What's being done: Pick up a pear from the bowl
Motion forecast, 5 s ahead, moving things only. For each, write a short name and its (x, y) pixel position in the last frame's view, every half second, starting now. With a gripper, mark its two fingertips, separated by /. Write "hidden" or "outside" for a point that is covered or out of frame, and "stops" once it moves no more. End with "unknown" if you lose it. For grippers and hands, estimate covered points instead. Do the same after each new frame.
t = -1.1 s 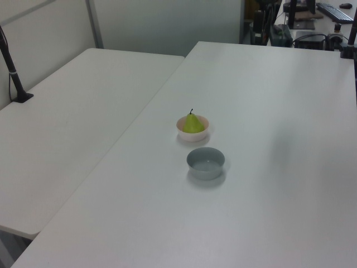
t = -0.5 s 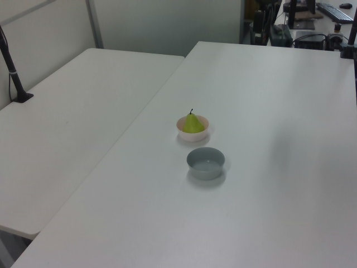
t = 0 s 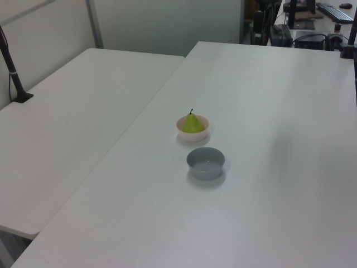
green pear: (193, 126) (193, 126) (193, 126) (193, 126) (193, 126) (193, 126) (193, 125) (193, 124) (191, 120) (193, 101) (202, 83)
gripper: (266, 33)/(258, 44) (266, 35)/(258, 46) (253, 49)/(247, 60) (223, 78)/(216, 90) (207, 103)/(199, 115) (201, 113)/(193, 125) (199, 119)/(192, 132) (198, 122)/(192, 131) (195, 118)/(190, 128) (199, 96)/(193, 104) (210, 79)/(203, 87)

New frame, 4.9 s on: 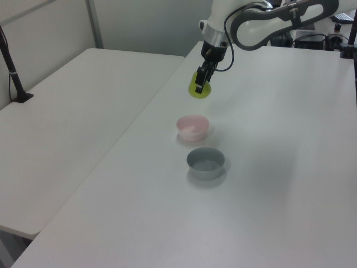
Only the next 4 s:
green pear: (200, 87) (209, 74) (203, 87) (201, 97) stops
gripper: (206, 84)/(199, 92) (215, 72)/(209, 80) (208, 86)/(201, 94) (207, 94)/(200, 102) (209, 84)/(201, 94) (228, 60)/(220, 70) (256, 37)/(250, 47) (266, 34)/(258, 44) unknown

